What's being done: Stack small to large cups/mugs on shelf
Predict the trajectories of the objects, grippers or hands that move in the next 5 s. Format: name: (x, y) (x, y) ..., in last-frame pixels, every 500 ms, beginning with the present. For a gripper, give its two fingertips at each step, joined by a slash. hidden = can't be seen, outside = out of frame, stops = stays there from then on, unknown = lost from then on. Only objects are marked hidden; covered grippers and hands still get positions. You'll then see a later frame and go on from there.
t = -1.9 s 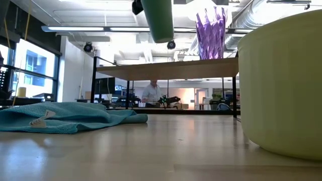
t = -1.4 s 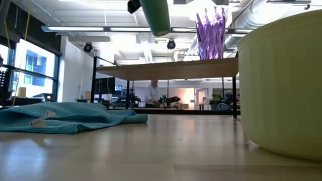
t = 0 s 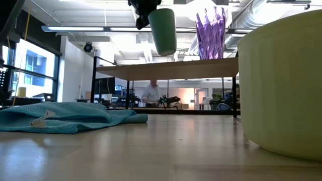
green cup: (163, 32) (164, 36) (165, 41) (164, 43) (165, 44) (167, 45) (167, 45) (165, 45) stops
robot's left gripper: (162, 26)/(162, 26) (162, 30)/(162, 30) (165, 36)/(165, 36) (164, 37)/(164, 37) (163, 37)/(163, 37) (166, 40)/(166, 40) (164, 42)/(164, 42) stops

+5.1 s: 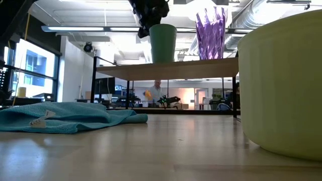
robot's left gripper: (162, 42)/(162, 41) (163, 41)/(164, 39) (164, 42)/(166, 38) (165, 36)/(168, 30) (164, 25)/(167, 19) (163, 25)/(165, 19) outside outside outside outside outside

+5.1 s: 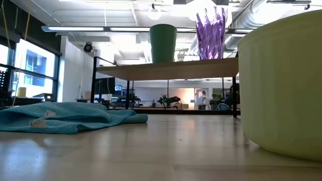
robot's left gripper: outside outside outside outside outside outside (168, 31)/(146, 7) (160, 47)/(139, 28) (169, 29)/(151, 5) outside outside

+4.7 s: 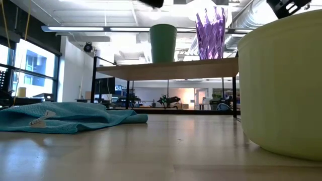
yellow mug: (294, 85) (294, 85) (294, 85) (294, 85) (294, 85) (294, 85) (294, 85) (291, 83) (266, 77) (197, 85) (157, 86)
robot's left gripper: outside outside (241, 10)/(226, 19) (243, 21)/(250, 1) (239, 49)/(254, 28) (251, 53)/(271, 28) (259, 66)/(282, 44) (258, 73)/(272, 63) (254, 75)/(255, 75) (198, 69)/(198, 69) (164, 81)/(163, 81)

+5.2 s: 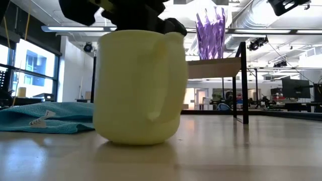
yellow mug: (140, 87) (142, 90) (139, 91) (138, 91) (138, 91) (138, 91) (135, 91) (121, 91) (98, 57) (99, 19) (108, 26)
robot's left gripper: (168, 80)/(166, 80) (172, 83)/(164, 83) (151, 87)/(146, 86) (139, 72)/(138, 67) (132, 73)/(131, 66) (133, 78)/(133, 71) (127, 84)/(126, 80) (133, 83)/(133, 83) (113, 64)/(113, 64) (110, 17)/(110, 17) (117, 25)/(117, 25)
robot's right gripper: outside outside outside outside (296, 14)/(285, 20) outside/(283, 5) outside/(283, 1) outside/(283, 1) outside/(283, 2) outside outside

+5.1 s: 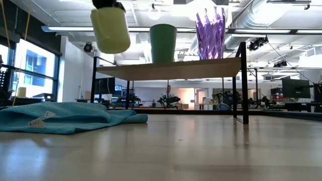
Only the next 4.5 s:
yellow mug: (110, 30) (119, 34) (128, 39) (131, 44) (130, 50) (129, 52) (130, 54) stops
robot's left gripper: (117, 30)/(117, 30) (123, 40)/(123, 40) (132, 34)/(132, 34) (135, 46)/(135, 46) (133, 50)/(133, 50) (133, 49)/(133, 49) (135, 54)/(135, 54) (137, 51)/(137, 51) (135, 53)/(135, 53) (136, 54)/(135, 54)

